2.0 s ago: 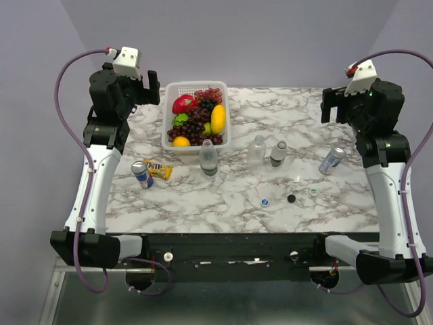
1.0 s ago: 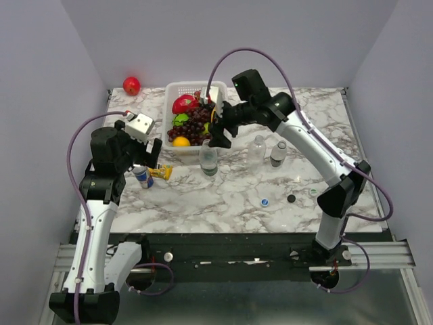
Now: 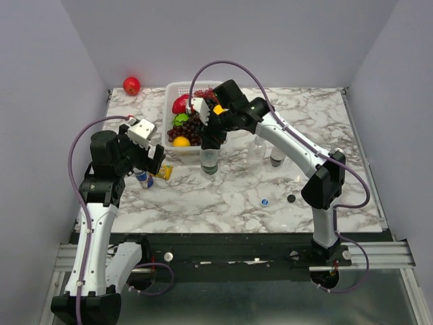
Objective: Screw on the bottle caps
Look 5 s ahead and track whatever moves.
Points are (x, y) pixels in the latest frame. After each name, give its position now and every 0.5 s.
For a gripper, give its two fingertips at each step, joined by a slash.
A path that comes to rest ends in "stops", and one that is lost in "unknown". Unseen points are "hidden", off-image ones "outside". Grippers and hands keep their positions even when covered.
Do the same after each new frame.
clear bottle with green label: (209, 156) (210, 156) (208, 152) (210, 150) (212, 142) (210, 140) (209, 142) (209, 147) (208, 149) (207, 143) (206, 141)
robot's left gripper: (144, 141)/(165, 154) (171, 152)/(186, 168) (194, 150)/(205, 168) (209, 157)/(216, 177) (213, 152)/(220, 171) (216, 149)/(223, 167) (217, 153)/(222, 168) (215, 159)/(218, 174) (211, 147)/(216, 162) (208, 144)/(215, 158) (206, 145)/(213, 159)
robot's right gripper: (201, 148)/(204, 138) (202, 143)/(203, 138) (199, 136)/(200, 130) (200, 131)/(201, 126) (202, 120)/(204, 116) (201, 121)/(203, 117) (201, 121)/(203, 117) (223, 120)/(231, 104) (291, 168)/(299, 154) (307, 185)/(312, 170) (311, 194)/(311, 177)

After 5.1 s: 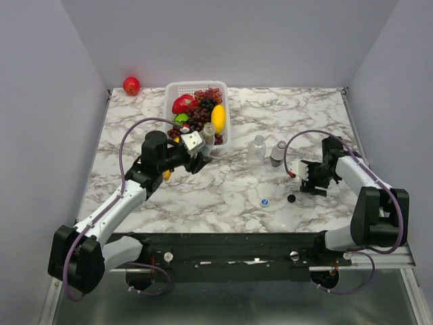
clear bottle with green label: (206, 141) (206, 141) (206, 144) (206, 144) (206, 144) (206, 146) (213, 181) (214, 189) stops
robot's left gripper: (206, 145)/(213, 158) (205, 145)/(213, 158) (204, 148)/(212, 161) (204, 148)/(212, 161) (205, 148)/(212, 161) (205, 150)/(212, 163) (213, 179)/(217, 193) (221, 183)/(225, 199) (220, 187)/(224, 202) (221, 190)/(226, 205) (221, 192)/(225, 206)
robot's right gripper: (312, 194)/(312, 177) (314, 197)/(314, 180) (314, 198)/(313, 183) (315, 201)/(314, 187) (315, 198)/(316, 186) (313, 195)/(313, 188) (314, 174)/(315, 166) (253, 153)/(252, 144) (234, 172)/(230, 163) (234, 184)/(229, 175) (227, 185)/(223, 178)

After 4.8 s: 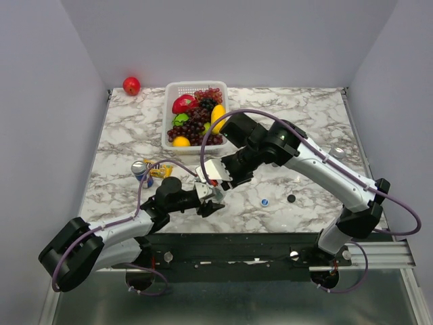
robot's right gripper: (228, 186)/(223, 178) (227, 185)/(222, 178) (227, 186)/(222, 178) (225, 185)/(221, 178) (225, 188)/(221, 180) (225, 188)/(221, 180) (223, 186)/(219, 178) (222, 186)/(219, 178) (220, 184)/(218, 175) (221, 181)/(218, 172) (221, 179)/(219, 171)

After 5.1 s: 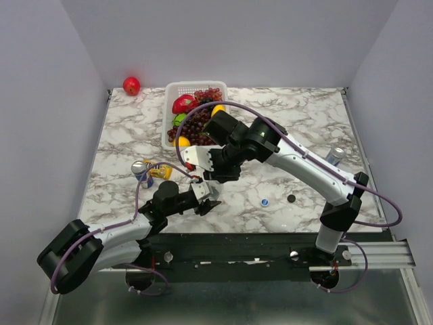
robot's right gripper: (221, 179)/(219, 171) (219, 179)/(218, 168) (219, 180)/(218, 164) (219, 181)/(218, 160) (220, 183)/(217, 162) (226, 181)/(224, 167) (222, 182)/(220, 170) (217, 180)/(213, 168) (219, 179)/(217, 167) (222, 176)/(220, 152) (220, 179)/(214, 152)

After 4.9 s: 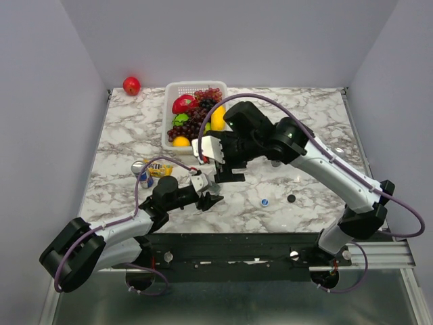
clear bottle with green label: (214, 183) (214, 183) (214, 182) (215, 182) (215, 182) (216, 182) (217, 182) (217, 180) (221, 179) (224, 179) (223, 176)
robot's left gripper: (219, 184)/(224, 197) (219, 183)/(224, 196) (217, 182)/(223, 195) (216, 180)/(222, 192) (218, 183)/(223, 196) (219, 182)/(224, 194) (219, 183)/(224, 195) (218, 182)/(223, 194) (219, 182)/(223, 196) (222, 178)/(225, 193) (221, 175)/(225, 189)
robot's right gripper: (221, 178)/(215, 151) (221, 186)/(211, 160) (225, 188)/(216, 164) (237, 191)/(232, 172) (223, 178)/(215, 153) (223, 186)/(213, 163) (234, 187)/(227, 163) (238, 182)/(236, 158) (247, 172)/(243, 148) (240, 176)/(233, 160) (236, 169)/(233, 163)

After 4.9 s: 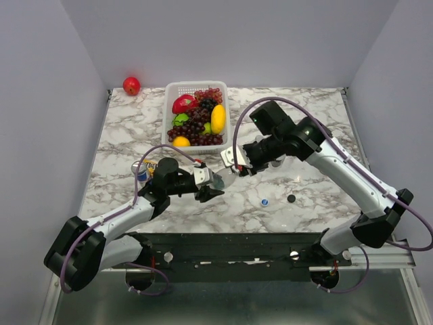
clear bottle with green label: (224, 178) (220, 168) (217, 164) (218, 159) (219, 156) (219, 153) (219, 147) (235, 121) (262, 93) (273, 107) (271, 107)
robot's left gripper: (222, 177)/(225, 192) (215, 166)/(221, 179) (209, 163)/(217, 175) (218, 166)/(224, 177) (224, 164)/(229, 175) (225, 161)/(231, 171) (224, 152)/(232, 159) (208, 151)/(224, 163) (197, 150)/(214, 161) (194, 143)/(210, 154) (193, 134)/(209, 145)
robot's right gripper: (238, 173)/(235, 167) (229, 162)/(230, 156) (221, 154)/(228, 148) (228, 147)/(235, 132) (217, 139)/(220, 130) (214, 137)/(217, 131) (211, 124)/(217, 120) (231, 102)/(237, 98) (260, 61)/(268, 58) (269, 85)/(276, 82) (269, 83)/(275, 80)

